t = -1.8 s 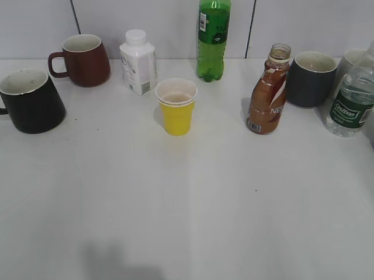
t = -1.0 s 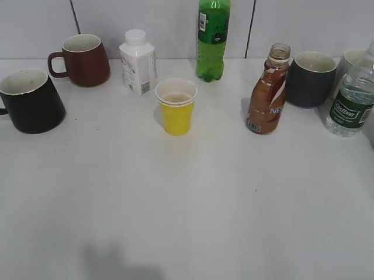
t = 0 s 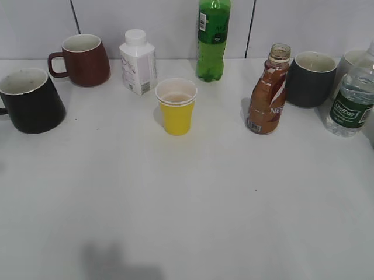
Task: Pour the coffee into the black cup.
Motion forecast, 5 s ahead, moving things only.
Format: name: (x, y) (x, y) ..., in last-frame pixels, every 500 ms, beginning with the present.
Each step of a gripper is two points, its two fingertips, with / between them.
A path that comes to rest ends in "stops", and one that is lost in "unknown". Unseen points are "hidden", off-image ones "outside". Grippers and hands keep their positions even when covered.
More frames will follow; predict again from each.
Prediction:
robot's left gripper: outside outside outside outside outside outside outside outside outside outside outside/(0, 100)

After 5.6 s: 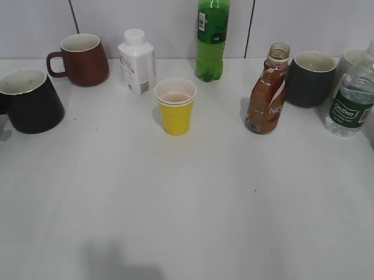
black mug: (32, 101) (32, 99) (34, 94) (47, 88) (99, 78) (126, 93) (126, 100) stops
robot's left gripper: outside/(5, 96) outside/(15, 92) (14, 79)/(16, 80) (31, 66)/(32, 67) (102, 51)/(103, 52) (132, 65)/(132, 66) (133, 70)/(134, 71) stops
robot's right gripper: outside outside outside outside outside outside outside outside outside (343, 94)/outside (302, 110)/(331, 98)

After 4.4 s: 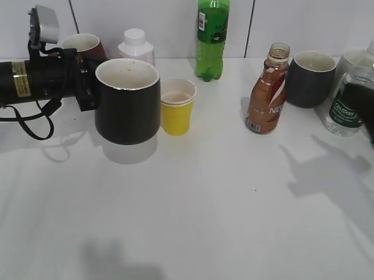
black mug: (126, 101) (126, 101) (126, 101) (126, 101) (126, 101) (136, 100) (153, 99) (200, 96) (243, 95) (259, 100) (266, 112)
brown Nescafe coffee bottle: (269, 92) (269, 92) (269, 92) (269, 92) (270, 88) (277, 69) (287, 44) (304, 21) (318, 9) (322, 11) (323, 13)
robot's left gripper: (133, 71)/(134, 72) (133, 71)/(134, 72) (133, 71)/(134, 72) (133, 71)/(134, 72) (133, 71)/(134, 72) (133, 71)/(134, 72) (149, 69)/(149, 70) (203, 54)/(204, 55) (255, 50)/(256, 51) (258, 56)/(259, 57) (267, 72)/(268, 74)
robot's right gripper: (352, 90)/outside (305, 111)/(333, 99) (283, 128)/(309, 117) (271, 121)/(296, 110) (248, 103)/(273, 93) (250, 102)/(271, 95) (254, 84)/(275, 68) (288, 33)/(313, 2) (296, 28)/outside (300, 30)/outside (302, 31)/outside

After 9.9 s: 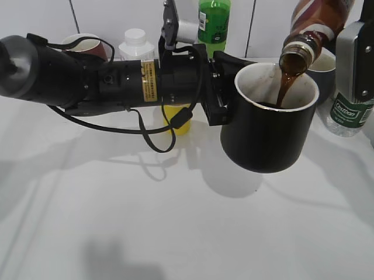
black mug: (267, 117) (267, 117) (267, 117) (263, 101) (243, 79) (161, 54) (81, 54) (57, 72) (58, 87) (59, 96) (60, 100)
brown Nescafe coffee bottle: (319, 17) (319, 17) (317, 17) (316, 8) (311, 2) (303, 4) stops
robot's left gripper: (272, 73)/(273, 75) (272, 73)/(273, 75) (272, 74)/(273, 75) (272, 73)/(273, 74) (251, 33)/(252, 35) (162, 13)/(163, 14) (62, 22)/(64, 22) (31, 51)/(33, 51) (27, 79)/(28, 79) (32, 84)/(34, 84) (28, 92)/(38, 93)
robot's right gripper: (309, 27)/outside (309, 26)/outside (307, 24)/outside (295, 17)/outside (285, 13)/outside (285, 2)/outside outside stops

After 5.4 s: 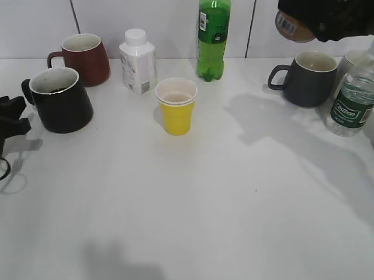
brown Nescafe coffee bottle: (302, 3) (289, 35) (275, 57) (261, 78) (254, 90) stops
robot's left gripper: (11, 100)/(23, 101) (10, 69)/(23, 73) (1, 52)/(15, 56) (1, 52)/(15, 56) (2, 53)/(16, 56) (11, 54)/(24, 59) (24, 109)/(38, 109) (4, 119)/(20, 116) outside outside outside
robot's right gripper: outside (262, 53)/(285, 40) (246, 92)/(266, 81) (228, 101)/(251, 90) (233, 107)/(256, 99) (236, 115)/(266, 103) (256, 128)/(287, 116) (301, 106)/(338, 99) outside outside outside

